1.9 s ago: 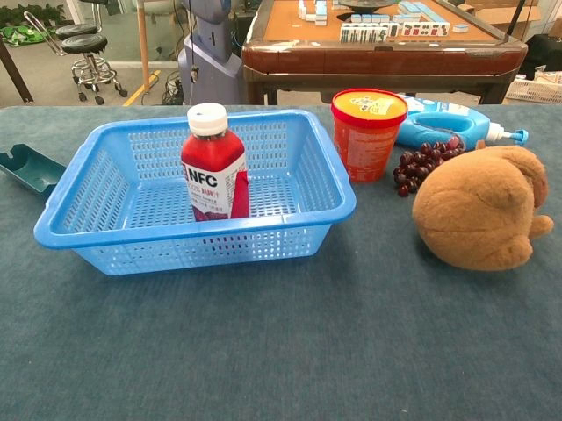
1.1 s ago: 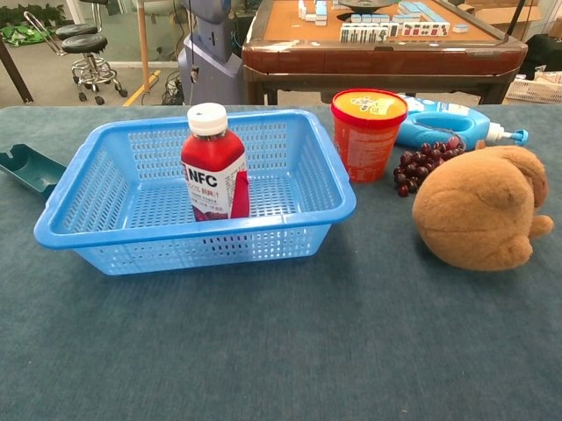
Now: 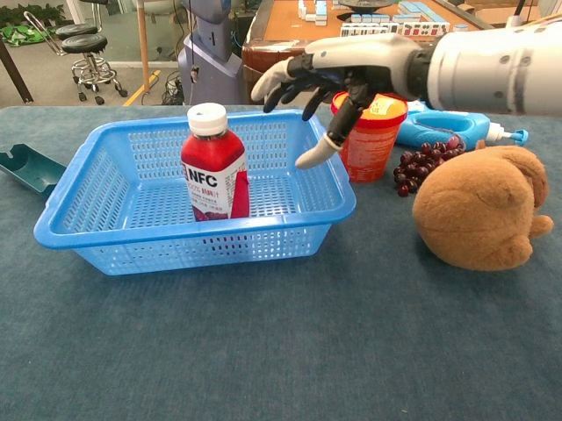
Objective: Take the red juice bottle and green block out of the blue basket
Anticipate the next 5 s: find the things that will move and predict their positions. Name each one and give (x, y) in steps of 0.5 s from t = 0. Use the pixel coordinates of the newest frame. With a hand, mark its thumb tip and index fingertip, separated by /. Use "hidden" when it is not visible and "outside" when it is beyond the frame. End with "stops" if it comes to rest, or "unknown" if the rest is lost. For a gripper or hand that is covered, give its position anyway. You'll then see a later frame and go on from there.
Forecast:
red juice bottle: (217, 178) (217, 178) (215, 175) (206, 125) (316, 32) (471, 43) (550, 97) (554, 134) (557, 154) (559, 158) (559, 158)
robot hand: (298, 164)/(254, 97) (247, 175)/(218, 112) (218, 183)/(205, 125) (203, 136)/(195, 76) outside outside outside outside outside outside (368, 117)/(308, 44)

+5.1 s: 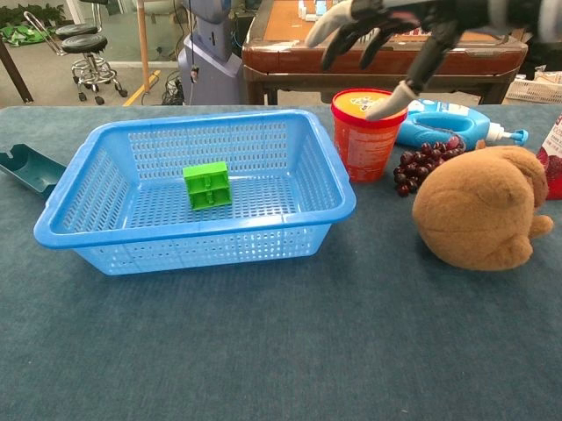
green block: (207, 185) (207, 185) (207, 185) (207, 185) (211, 192) (216, 162) (272, 83) (390, 103) (377, 128) (357, 176) (350, 195)
robot hand: (368, 117)/(308, 44) (254, 163)/(209, 99) (216, 182)/(185, 129) (213, 196)/(191, 154) (211, 191)/(198, 171) (208, 156)/(196, 144) (270, 71)/(249, 60) (390, 97)/(365, 90) (374, 101)/(335, 64) (447, 83)/(405, 21) outside

